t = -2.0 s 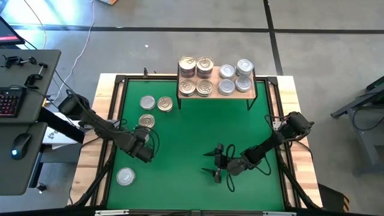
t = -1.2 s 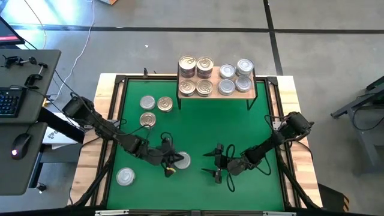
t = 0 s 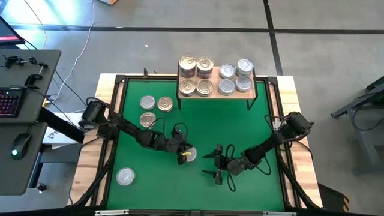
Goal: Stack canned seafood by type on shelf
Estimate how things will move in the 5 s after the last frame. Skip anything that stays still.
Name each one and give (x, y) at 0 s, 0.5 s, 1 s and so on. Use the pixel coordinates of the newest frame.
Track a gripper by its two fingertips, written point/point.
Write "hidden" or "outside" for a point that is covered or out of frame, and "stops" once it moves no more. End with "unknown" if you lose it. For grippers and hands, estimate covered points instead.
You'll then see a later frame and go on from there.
silver can: (189, 155) (191, 156) (191, 157) (190, 158) (188, 160) (188, 161) (188, 160) (189, 159) (192, 158) (194, 156) (217, 103)
robot's left gripper: (191, 147)/(191, 147) (193, 150)/(193, 150) (194, 153)/(194, 153) (184, 154)/(184, 154) (183, 155)/(183, 155) (183, 155)/(183, 155) (182, 155)/(182, 155) (181, 155)/(181, 155) (180, 154)/(180, 154) (176, 151)/(176, 151) (176, 149)/(176, 149)
robot's right gripper: (202, 171)/(202, 158) (199, 177)/(198, 164) (198, 170)/(198, 158) (198, 171)/(198, 158) (198, 172)/(198, 159) (196, 171)/(195, 159) (196, 170)/(193, 160) (193, 164)/(190, 154) (188, 162)/(186, 155) (195, 160)/(195, 155) (222, 104)/(224, 100)

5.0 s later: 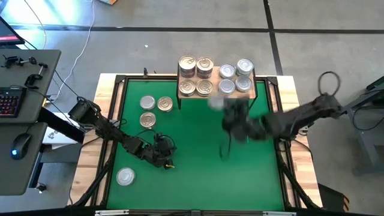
silver can: (217, 103) (227, 70) stops
gold can: (147, 121) (147, 121) (147, 121) (147, 121) (147, 121) (147, 121) (147, 121) (147, 121) hidden (184, 143) (194, 155)
robot's left gripper: (176, 149)/(176, 149) (177, 148)/(177, 148) (177, 148)/(177, 148) (177, 148)/(177, 148) (177, 148)/(177, 148) (178, 148)/(178, 148) (176, 160)/(176, 160) (148, 131)/(148, 131) (145, 118)/(145, 118) (180, 142)/(180, 142) (194, 152)/(194, 152)
robot's right gripper: (222, 104)/(224, 100) (231, 68)/(232, 63) (230, 69)/(231, 64) (231, 74)/(232, 65) (234, 73)/(236, 65) (230, 105)/(232, 96) (217, 155)/(217, 147) (211, 158)/(212, 151) (204, 165)/(205, 156) stops

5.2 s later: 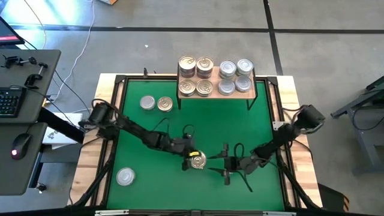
gold can: (197, 160) (198, 160) (199, 159) (198, 157) (197, 155) (197, 150) (197, 149) (198, 150) (196, 150) (190, 118) (188, 91)
robot's left gripper: (201, 154)/(201, 154) (204, 156)/(204, 156) (200, 152)/(200, 152) (198, 150)/(198, 150) (195, 148)/(195, 148) (192, 147)/(192, 147) (194, 147)/(194, 147) (179, 143)/(179, 143) (175, 149)/(175, 149) (168, 149)/(168, 149) (169, 149)/(169, 149)
robot's right gripper: (207, 168)/(207, 159) (211, 169)/(210, 161) (211, 169)/(211, 161) (211, 169)/(211, 161) (211, 170)/(211, 161) (205, 166)/(205, 158) (204, 154)/(200, 143) (200, 154)/(193, 144) (199, 158)/(195, 152) (189, 123)/(188, 118) (189, 90)/(190, 84)

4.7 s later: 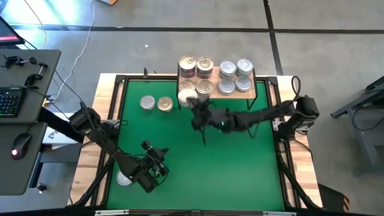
gold can: (188, 98) (188, 87) (188, 86) stops
robot's left gripper: (168, 149)/(168, 149) (169, 149)/(169, 149) (169, 148)/(169, 148) (169, 148)/(169, 148) (169, 148)/(169, 148) (169, 149)/(169, 149) (167, 152)/(167, 152) (134, 174)/(134, 174) (128, 181)/(128, 181) (121, 184)/(121, 184) (132, 178)/(132, 178)
robot's right gripper: (188, 104)/(188, 99) (189, 88)/(190, 82) (188, 88)/(189, 80) (186, 91)/(188, 82) (186, 93)/(188, 82) (184, 97)/(186, 86) (191, 147)/(189, 135) (209, 163)/(210, 152) (207, 155)/(210, 144) stops

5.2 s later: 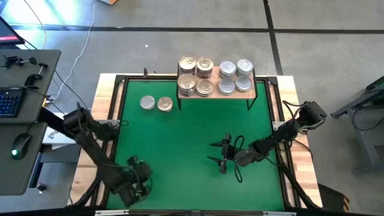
silver can: hidden hidden (150, 181) hidden (161, 170) (166, 167) (173, 163) stops
robot's left gripper: (150, 174)/(150, 174) (135, 181)/(135, 181) (148, 177)/(148, 177) (181, 165)/(181, 165) (159, 165)/(159, 165) (164, 163)/(164, 163) (176, 154)/(176, 154) (169, 158)/(169, 158) (170, 156)/(170, 156) stops
robot's right gripper: (207, 156)/(209, 146) (207, 156)/(209, 146) (207, 156)/(209, 146) (206, 156)/(209, 146) (206, 156)/(209, 146) (206, 157)/(208, 146) (206, 158)/(208, 147) (206, 158)/(208, 147) (205, 168)/(204, 156) (190, 171)/(186, 161) (180, 168)/(176, 160)

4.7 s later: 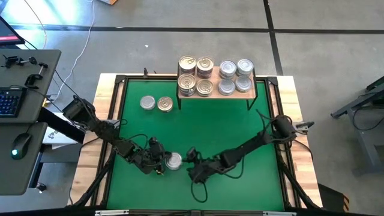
silver can: (173, 161) (173, 161) (180, 159) (219, 124) (240, 90) (243, 82) stops
robot's left gripper: (170, 154)/(170, 154) (171, 153)/(171, 153) (170, 153)/(170, 153) (170, 153)/(170, 153) (170, 152)/(170, 152) (170, 154)/(170, 154) (172, 157)/(172, 157) (172, 157)/(172, 157) (172, 156)/(172, 156) (165, 125)/(165, 125) (163, 102)/(163, 102)
robot's right gripper: (186, 169)/(182, 160) (177, 167)/(173, 160) (179, 161)/(177, 157) (218, 133)/(218, 129) (244, 89)/(246, 85) (243, 82)/(244, 78) (245, 84)/(246, 79) (243, 90)/(245, 81) (233, 107)/(236, 97) (220, 148)/(223, 139) (218, 150)/(222, 142)

